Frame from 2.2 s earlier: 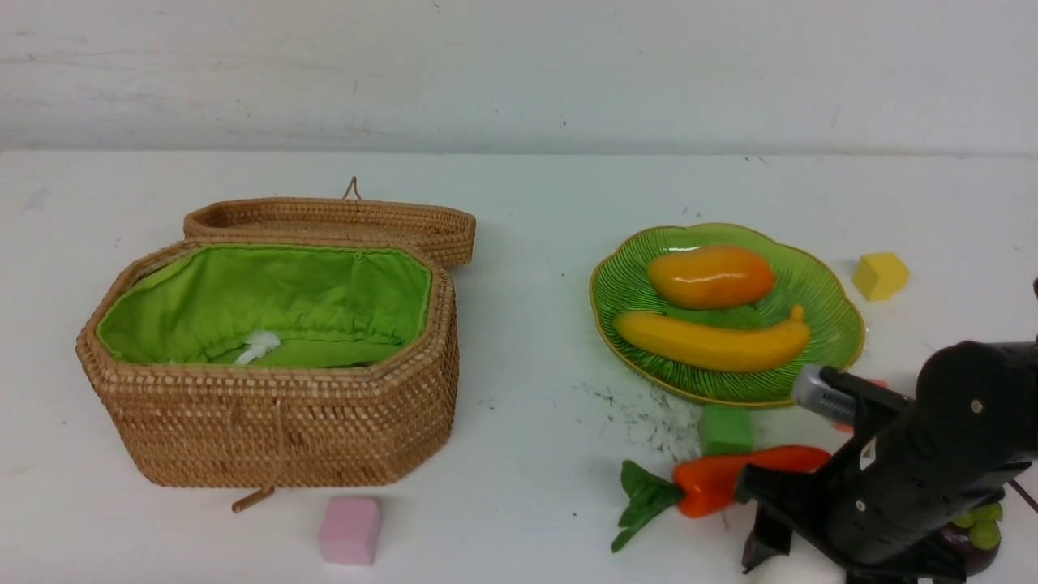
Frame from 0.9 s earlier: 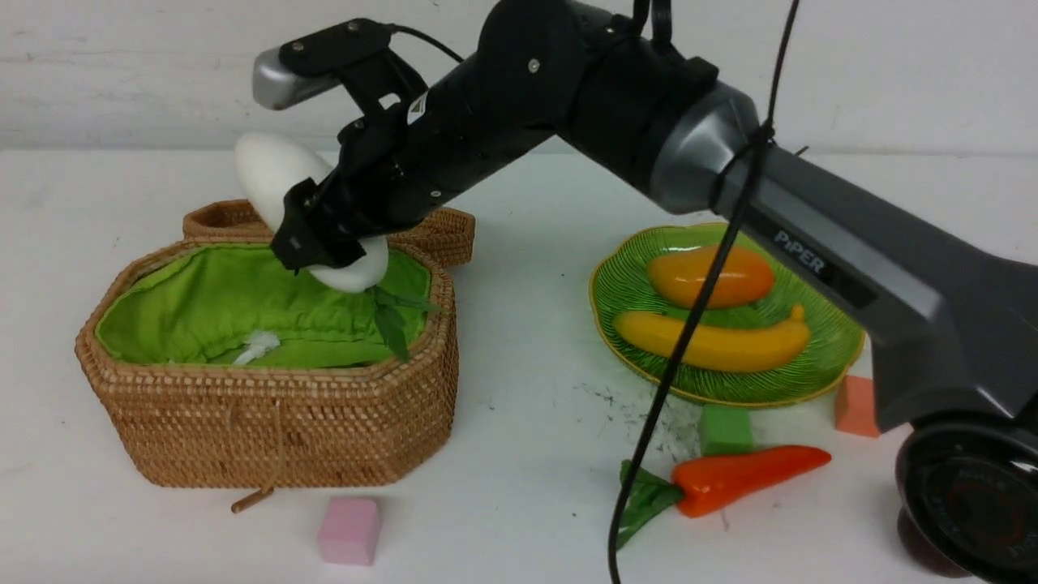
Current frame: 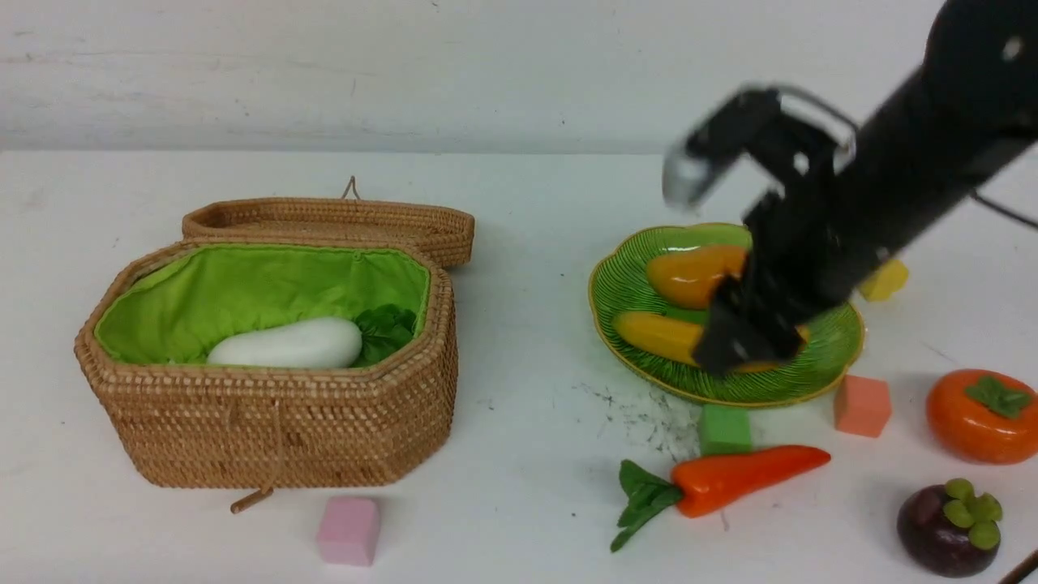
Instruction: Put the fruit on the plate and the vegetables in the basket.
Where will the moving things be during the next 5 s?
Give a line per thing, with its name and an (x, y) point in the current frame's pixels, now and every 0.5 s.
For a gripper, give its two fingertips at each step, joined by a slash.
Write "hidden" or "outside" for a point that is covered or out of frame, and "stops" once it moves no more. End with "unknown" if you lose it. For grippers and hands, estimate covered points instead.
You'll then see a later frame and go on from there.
orange carrot with green leaves: (723, 483) (723, 483) (724, 485) (691, 470) (511, 371) (331, 272) (253, 279) (243, 359) stops
dark purple mangosteen: (949, 529) (949, 529) (949, 529) (949, 529) (949, 529) (949, 529) (949, 529) (949, 529) (949, 529) (942, 524) (885, 380)
robot's right gripper: (691, 358)/(723, 314) (779, 474)/(758, 411) (704, 503)/(681, 439) (710, 539)/(685, 481) (559, 494)/(547, 437) (206, 199)/(239, 152) (199, 243)/(257, 180) (386, 212)/(422, 154) (895, 410)/(998, 420) (885, 523)/(988, 554) (889, 487)/(974, 505)

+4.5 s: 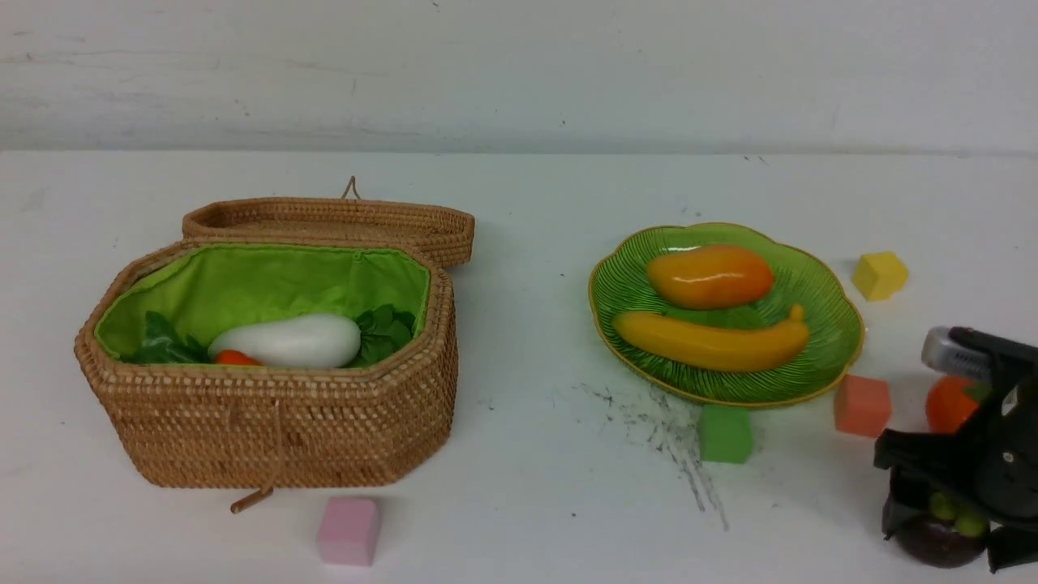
dark purple mangosteen: (942, 524) (885, 380) (827, 237) (793, 271) (759, 305) (753, 311) stops
orange persimmon: (983, 415) (983, 415) (983, 415) (983, 415) (983, 415) (983, 415) (983, 415) (987, 404) (992, 391) (997, 378) (963, 351)
robot's right gripper: (885, 523)/(988, 554) (889, 487)/(974, 505) (770, 257)/(836, 269) (746, 277)/(815, 291) (865, 264)/(939, 281) outside outside (958, 411)/(1023, 456) (980, 402)/outside (989, 381)/outside (957, 357)/(1008, 391)

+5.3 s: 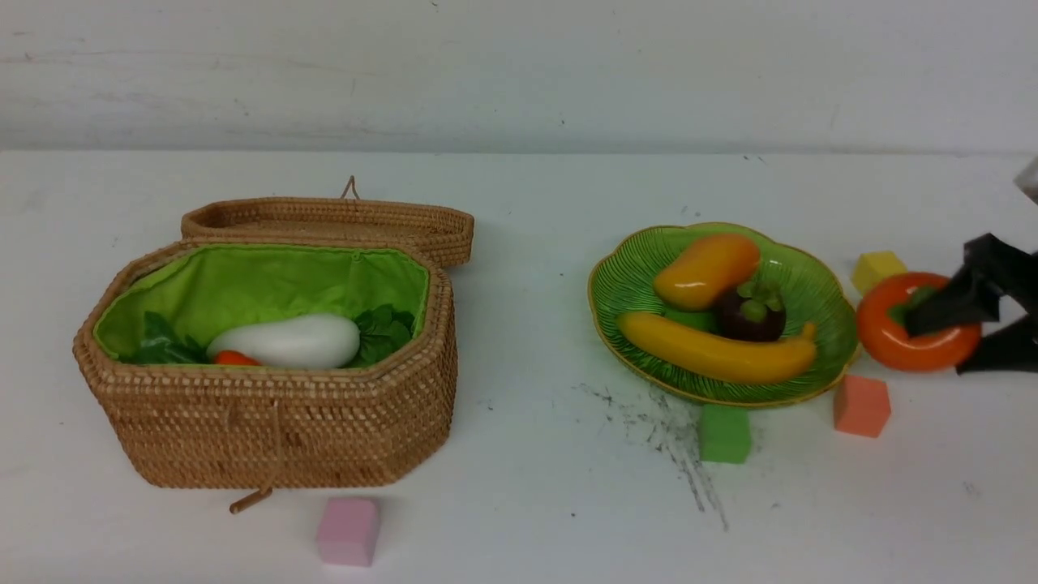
dark purple mangosteen: (753, 311) (753, 311) (738, 314) (731, 315) stops
orange persimmon: (918, 321) (826, 254) (792, 270) (788, 285) stops
robot's right gripper: (906, 324)/(950, 357) (799, 242)/(838, 271) (789, 220)/(838, 265) (956, 83)/(1001, 92) (944, 382)/(944, 382) (956, 305)/(956, 305) outside outside outside stops

